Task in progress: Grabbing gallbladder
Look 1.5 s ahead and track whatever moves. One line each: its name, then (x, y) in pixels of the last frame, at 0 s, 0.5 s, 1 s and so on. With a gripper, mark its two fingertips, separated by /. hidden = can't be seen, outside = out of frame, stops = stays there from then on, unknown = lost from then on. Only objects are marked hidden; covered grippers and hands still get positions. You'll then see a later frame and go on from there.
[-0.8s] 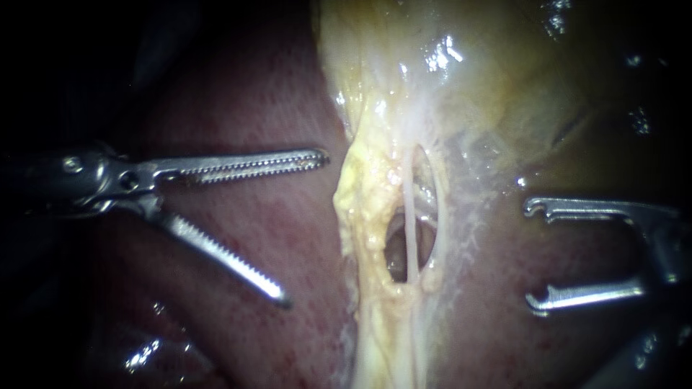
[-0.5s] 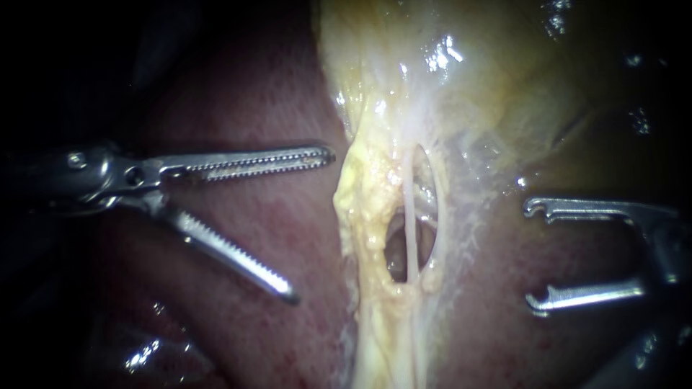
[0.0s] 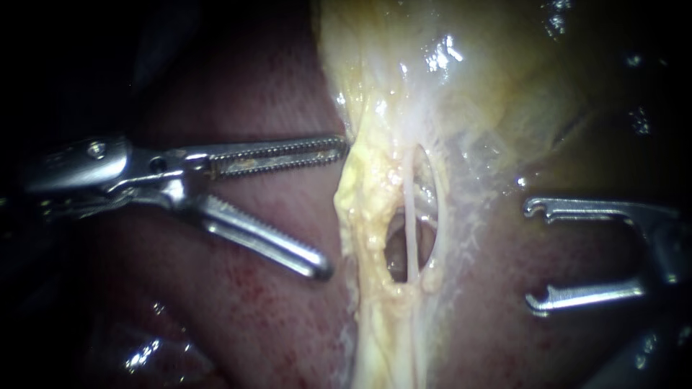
left gripper: (346, 146)/(328, 272) (355, 137)/(357, 231) (363, 149)/(369, 199) (370, 158)/(378, 173)

